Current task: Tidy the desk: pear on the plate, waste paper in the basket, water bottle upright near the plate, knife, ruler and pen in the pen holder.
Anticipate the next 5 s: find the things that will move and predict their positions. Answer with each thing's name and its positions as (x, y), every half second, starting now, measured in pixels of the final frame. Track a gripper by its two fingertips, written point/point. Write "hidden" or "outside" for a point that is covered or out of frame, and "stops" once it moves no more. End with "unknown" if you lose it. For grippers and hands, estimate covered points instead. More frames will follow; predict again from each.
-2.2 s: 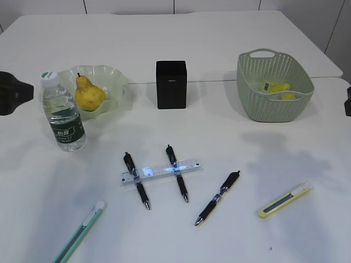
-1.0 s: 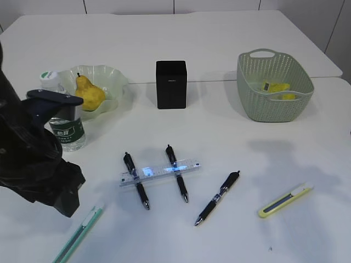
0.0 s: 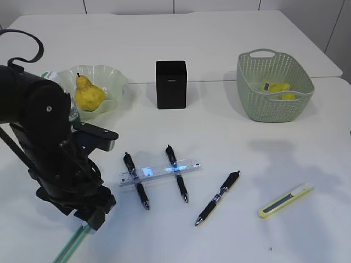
green utility knife: (78, 235) (78, 235) (78, 235) (78, 235) (78, 235) (78, 235) (78, 235) (87, 211) (99, 179) (110, 148) (140, 91)
robot's left gripper: (74, 213)/(99, 224) (77, 220)/(100, 231) (78, 220)/(99, 230) (79, 220)/(99, 229) (79, 223)/(99, 232) (81, 222)/(100, 230) (83, 224)/(100, 232) (88, 226)/(93, 228) (87, 214)/(92, 216) (117, 144)/(122, 145) (142, 60)/(147, 61)

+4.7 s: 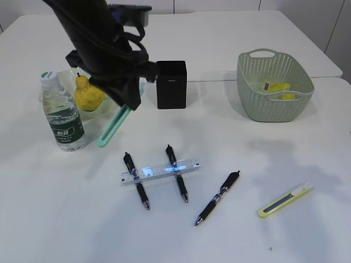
green utility knife: (121, 116) (151, 77) (180, 39) (183, 34) (179, 36) (170, 53) (168, 57) hidden hidden (166, 81) (166, 81)
robot's left gripper: (128, 108)/(133, 110) (153, 33)/(158, 35) (182, 25)/(186, 26) (184, 20)/(188, 21) (179, 23)/(183, 24) (170, 38)/(174, 39) (169, 45)/(172, 46) (165, 42)/(175, 45) (163, 43)/(176, 46) (149, 18)/(164, 21) (102, 1)/(119, 5)

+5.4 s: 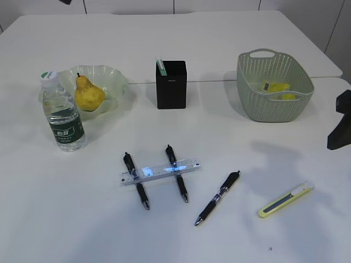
robot's left gripper: outside outside/(26, 4) outside outside outside outside outside outside outside stops
robot's right gripper: (332, 146)/outside (316, 138)/(347, 159) outside (322, 172)/(348, 194) (303, 183)/(323, 201) (295, 177)/(314, 194) (289, 179)/(307, 196) (289, 182)/(307, 199) (289, 187)/(307, 203) (290, 190)/(307, 206) (290, 190)/(307, 206)

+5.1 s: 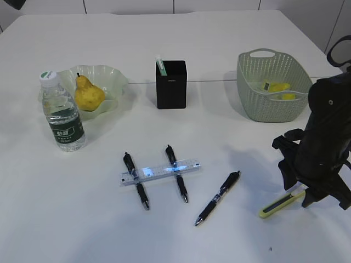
yellow utility knife: (286, 200) (286, 200) (286, 200) (286, 200) (286, 201) (287, 200) (290, 187) (273, 129) (251, 62) (230, 17) (208, 9)
robot's left gripper: outside outside outside/(17, 2) (1, 2)/(22, 9) (1, 2)/(22, 8) (1, 2)/(22, 8) (1, 2)/(22, 8) (1, 2)/(22, 8) (1, 3)/(22, 8) (3, 1)/(23, 6) outside/(26, 2)
robot's right gripper: (290, 191)/(307, 207) (289, 190)/(306, 206) (290, 193)/(306, 209) (289, 194)/(306, 210) (293, 198)/(300, 205) (291, 200)/(299, 206) (285, 186)/(294, 187) (260, 100)/(267, 100) (243, 42)/(250, 41) outside outside

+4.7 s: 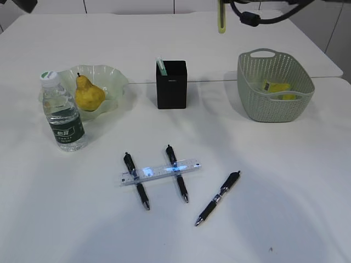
yellow utility knife: (221, 4) (197, 14) (179, 23) (175, 41) (172, 59) (172, 68) (173, 76) (173, 81) stops
robot's left gripper: outside/(26, 3) outside/(25, 1) outside outside outside outside outside outside outside outside outside
robot's right gripper: outside (196, 2)/(203, 1) (178, 15)/(184, 13) (172, 38)/(177, 36) (170, 46)/(175, 45) (168, 46)/(175, 44) (168, 52)/(178, 49) (168, 45)/(180, 41) (195, 33)/(210, 28) (206, 27)/(223, 20) (186, 48)/(202, 41)

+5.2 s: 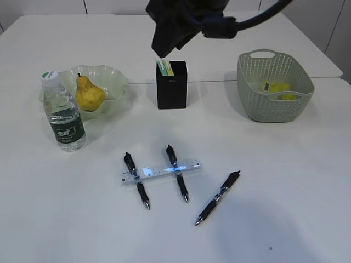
robot's right gripper: (162, 52)/(177, 45) (132, 65)/(147, 55) (133, 75)/(144, 62) (134, 104)/(148, 84) (145, 117)/(145, 93) (154, 156)/(152, 134) (151, 165)/(149, 144) (151, 174)/(150, 153) (155, 168)/(152, 146) (153, 166)/(153, 145) (155, 169)/(155, 147)

